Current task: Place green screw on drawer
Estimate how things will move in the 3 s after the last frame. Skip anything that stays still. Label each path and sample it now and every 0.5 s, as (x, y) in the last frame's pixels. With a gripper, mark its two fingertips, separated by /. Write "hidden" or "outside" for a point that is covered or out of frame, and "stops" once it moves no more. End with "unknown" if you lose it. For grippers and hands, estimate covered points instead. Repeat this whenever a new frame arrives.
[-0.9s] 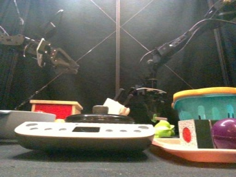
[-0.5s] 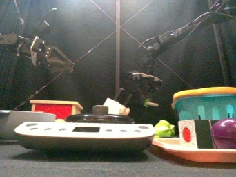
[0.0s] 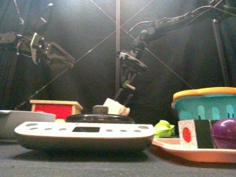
green-headed wooden screw: (129, 86) (106, 72) (89, 68) (79, 78) (71, 90) (67, 96) (66, 98)
left gripper: (74, 60)/(73, 66) (79, 57)/(77, 64) (81, 57)/(79, 65) (74, 55)/(72, 62) (64, 48)/(62, 56) (63, 47)/(61, 55) (63, 47)/(61, 55)
right gripper: (123, 85)/(129, 84) (101, 68)/(108, 70) (85, 63)/(92, 66) (74, 73)/(82, 76) (67, 86)/(75, 88) (63, 92)/(71, 94) (61, 94)/(70, 96)

